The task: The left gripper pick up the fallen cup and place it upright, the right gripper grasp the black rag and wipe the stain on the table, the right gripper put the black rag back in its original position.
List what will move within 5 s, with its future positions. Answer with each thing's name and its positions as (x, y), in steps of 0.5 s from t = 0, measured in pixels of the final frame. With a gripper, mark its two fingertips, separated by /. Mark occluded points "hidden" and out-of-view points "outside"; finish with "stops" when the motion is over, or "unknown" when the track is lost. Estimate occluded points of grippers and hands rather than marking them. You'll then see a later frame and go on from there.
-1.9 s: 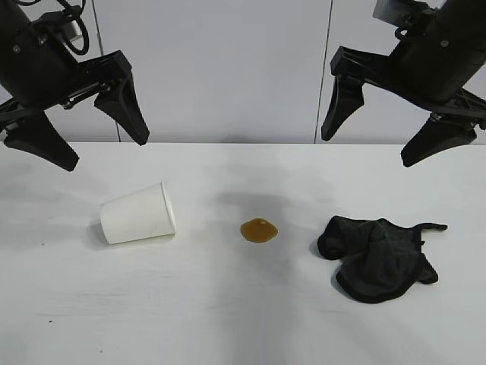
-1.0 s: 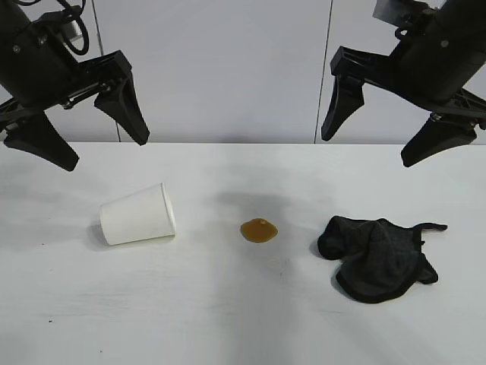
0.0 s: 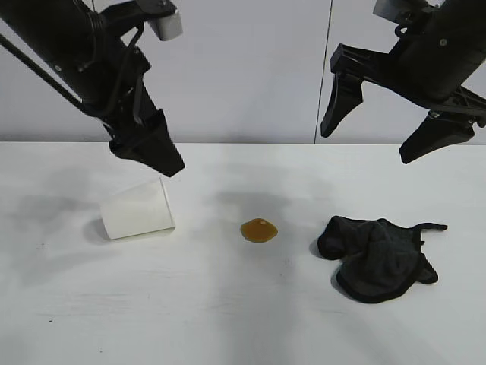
white paper cup: (137, 211) (138, 215) (141, 219) (142, 224) (147, 224) (146, 222) (146, 221) (147, 221) (153, 219) (161, 216) (167, 203)
robot's left gripper: (170, 147)/(182, 177) (162, 196)/(173, 226) (161, 220)/(172, 251) (163, 226)/(171, 251) (181, 201)/(191, 220) (172, 198)/(183, 222) (171, 211)/(183, 235) (170, 218)/(182, 240) (171, 219)/(181, 236) (173, 219)/(181, 235) (193, 197)/(199, 208)

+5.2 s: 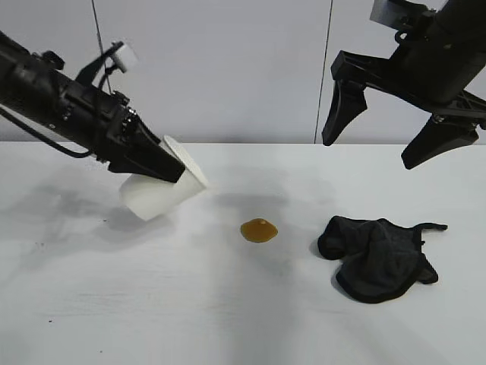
white paper cup: (163, 181) (172, 153) (168, 177) (167, 209) (156, 218) (144, 226) stops
robot's left gripper: (190, 170)/(193, 179) (189, 133)/(191, 148) (184, 158)/(186, 177) (184, 191)/(186, 209) (183, 193)/(185, 216) (178, 151)/(185, 165) (121, 140)/(149, 124) (121, 160)/(156, 144) (130, 165)/(167, 150) (132, 168)/(170, 152) (131, 168)/(169, 153)
robot's right gripper: (343, 153)/(394, 168) (343, 153)/(394, 168) (343, 153)/(394, 168) (343, 153)/(394, 168) (343, 153)/(393, 168) (341, 153)/(392, 168) (341, 154)/(392, 169) (356, 163)/(410, 175) (392, 197)/(446, 201) (383, 217)/(435, 222) (376, 237)/(425, 242)

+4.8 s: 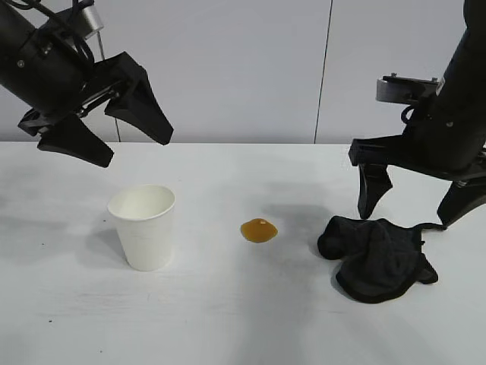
black rag: (379, 256) (375, 256) (324, 246) (273, 237) (269, 228) (288, 227) (264, 237) (285, 230) (260, 247) (291, 231) (324, 234)
robot's right gripper: (380, 223)/(431, 228) (375, 269)/(407, 272) (358, 228)/(366, 230) (265, 189)/(273, 190) (260, 230)/(267, 230) (308, 225)/(315, 224) (244, 241)/(252, 240) (293, 236)/(301, 236) (258, 249)/(266, 249) (281, 239)/(289, 239) (323, 244)/(331, 244)

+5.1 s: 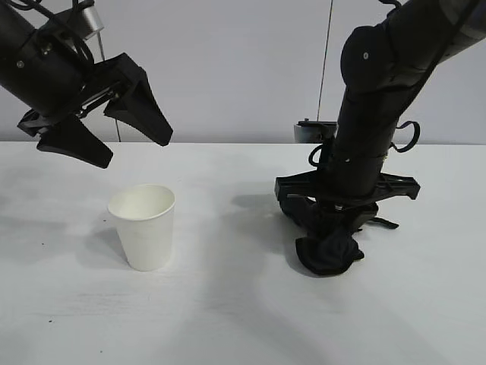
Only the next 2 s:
robot's right gripper: (327, 245)/(335, 245) (320, 206)/(367, 207) (363, 143)/(415, 153) (361, 149)/(412, 168) (361, 147)/(412, 165)

